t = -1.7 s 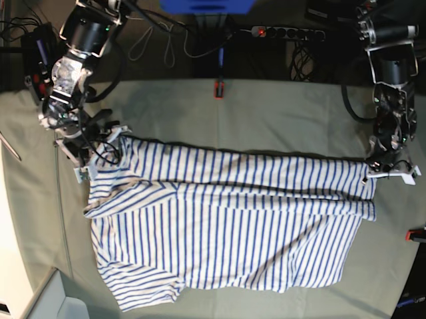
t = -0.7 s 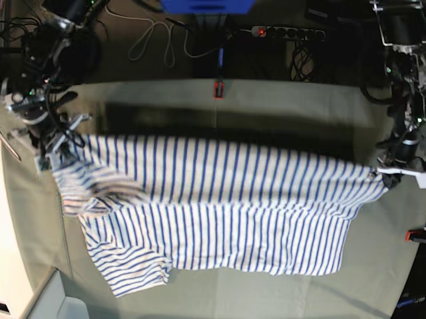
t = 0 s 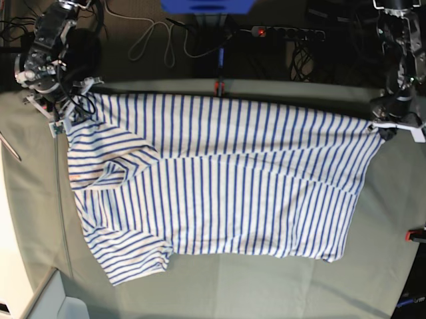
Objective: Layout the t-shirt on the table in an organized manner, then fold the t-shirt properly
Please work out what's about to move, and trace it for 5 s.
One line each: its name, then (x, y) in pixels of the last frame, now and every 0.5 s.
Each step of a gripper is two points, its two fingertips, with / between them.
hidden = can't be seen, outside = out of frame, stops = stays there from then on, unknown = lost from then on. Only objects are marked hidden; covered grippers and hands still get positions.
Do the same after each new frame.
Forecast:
blue and white striped t-shirt: (213, 181) (212, 174) (212, 169) stops
robot's left gripper: (388, 136)/(387, 137) (393, 117)/(392, 118) (405, 106)/(396, 116) (422, 162)/(414, 174) (391, 218)/(382, 231) (370, 218)/(357, 226) (365, 206)/(352, 212) (355, 206)/(341, 211) (360, 197)/(346, 202) (351, 203)/(350, 203) (346, 199)/(345, 199)
robot's right gripper: (78, 106)/(75, 107) (78, 96)/(72, 97) (61, 87)/(45, 88) (42, 157)/(26, 157) (106, 226)/(90, 227) (96, 218)/(78, 217) (95, 206)/(77, 203) (97, 205)/(79, 202) (97, 203)/(79, 200) (90, 202)/(89, 201) (93, 191)/(91, 191)

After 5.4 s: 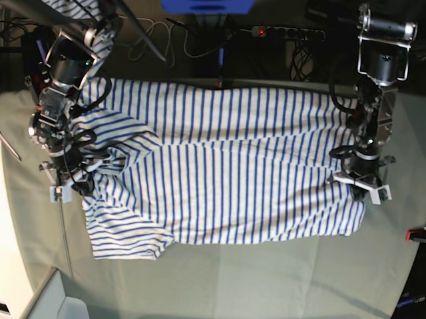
blue and white striped t-shirt: (212, 165) (213, 154) (213, 151) (213, 150) (213, 150) (213, 150) (213, 150) (213, 150) (213, 150) (214, 160) (215, 165)
robot's left gripper: (357, 199)/(356, 199) (368, 180)/(367, 181) (366, 166)/(363, 167) (389, 187)/(374, 195) (373, 198)/(360, 207) (362, 197)/(347, 204) (355, 200)/(354, 200) (357, 199)/(356, 200) (357, 198)/(356, 199) (361, 230)/(360, 231) (360, 256)/(359, 256)
robot's right gripper: (92, 193)/(91, 193) (78, 167)/(76, 167) (79, 156)/(77, 156) (72, 170)/(53, 170) (76, 189)/(59, 189) (82, 202)/(64, 202) (88, 211)/(73, 210) (95, 200)/(80, 198) (103, 200)/(101, 200) (86, 233)/(85, 233) (91, 254)/(89, 254)

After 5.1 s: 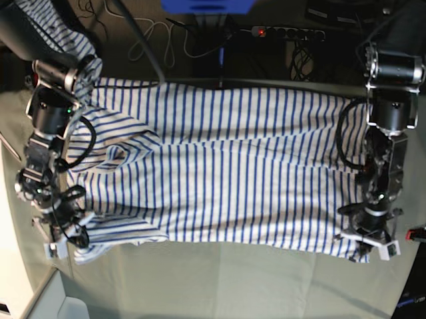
blue and white striped t-shirt: (216, 166) (218, 154) (219, 144) (218, 133) (215, 130) stops
robot's left gripper: (363, 252)/(361, 252) (379, 218)/(378, 218) (383, 197)/(382, 197) (388, 169)/(387, 170) (386, 156)/(385, 157) (381, 148)/(380, 149) (382, 147)/(379, 150) (384, 142)/(376, 147) (390, 126)/(369, 143) (377, 131)/(354, 146) (362, 138)/(352, 143)
robot's right gripper: (87, 245)/(86, 245) (76, 215)/(75, 215) (76, 189)/(75, 189) (73, 166)/(72, 166) (76, 139)/(75, 139) (92, 126)/(91, 126) (90, 116)/(89, 116) (97, 111)/(95, 111) stops

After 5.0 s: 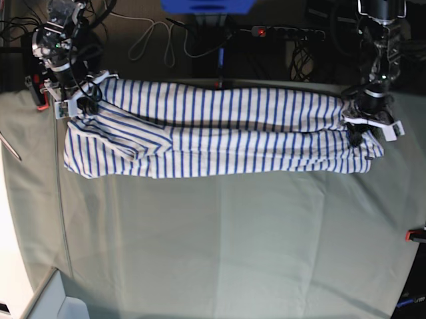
blue and white striped t-shirt: (214, 130) (205, 130) (186, 130) (173, 131) (172, 131) stops
robot's left gripper: (362, 138)/(352, 143) (349, 143)/(347, 144) (280, 146)/(277, 146) (205, 140)/(202, 138) (197, 142)/(193, 140) (204, 139)/(187, 130) (204, 147)/(185, 138) (208, 147)/(189, 140) (187, 139)/(162, 125) (198, 146)/(158, 130) (224, 150)/(188, 149)

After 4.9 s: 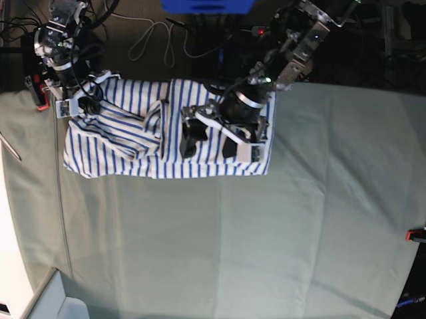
blue and white striped t-shirt: (170, 130) (170, 130) (170, 130) (170, 130) (170, 130) (170, 130) (170, 130) (200, 134) (216, 134) (219, 134) (219, 134)
robot's left gripper: (222, 151)/(185, 150) (283, 178)/(247, 182) (372, 174)/(343, 189) (380, 170)/(351, 186) (380, 170)/(351, 186) (380, 170)/(351, 186) (398, 166)/(372, 184) (414, 153)/(390, 173) outside/(407, 147) outside/(406, 145) outside/(406, 152)
robot's right gripper: (99, 110)/(98, 110) (105, 111)/(104, 111) (89, 117)/(66, 119) (95, 135)/(73, 136) (88, 131)/(68, 130) (96, 133)/(91, 133) (90, 142)/(85, 142) (179, 147)/(174, 151) (251, 138)/(247, 143) (264, 132)/(251, 152) (185, 173)/(174, 182)

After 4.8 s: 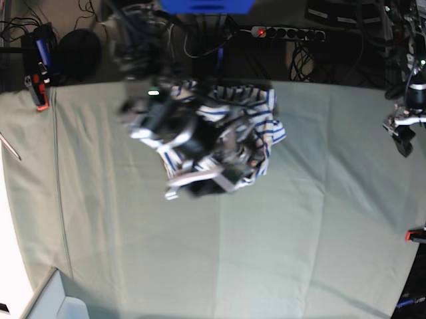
robot's left gripper: outside/(406, 151) outside/(407, 156) outside/(404, 158) outside/(404, 158) (421, 138)/(398, 159) (423, 138)/(400, 159) (423, 137)/(400, 158) (423, 135)/(400, 156) (421, 132)/(398, 153) (420, 127)/(397, 147) (403, 129)/(377, 146)
robot's right gripper: (258, 154)/(235, 182) (149, 146)/(147, 147) (238, 84)/(237, 85) (182, 123)/(181, 124) (243, 86)/(242, 88) (241, 92)/(240, 94) (249, 90)/(248, 92) (270, 92)/(269, 94) (252, 159)/(251, 160) (255, 164)/(254, 165) (264, 177)/(263, 178)

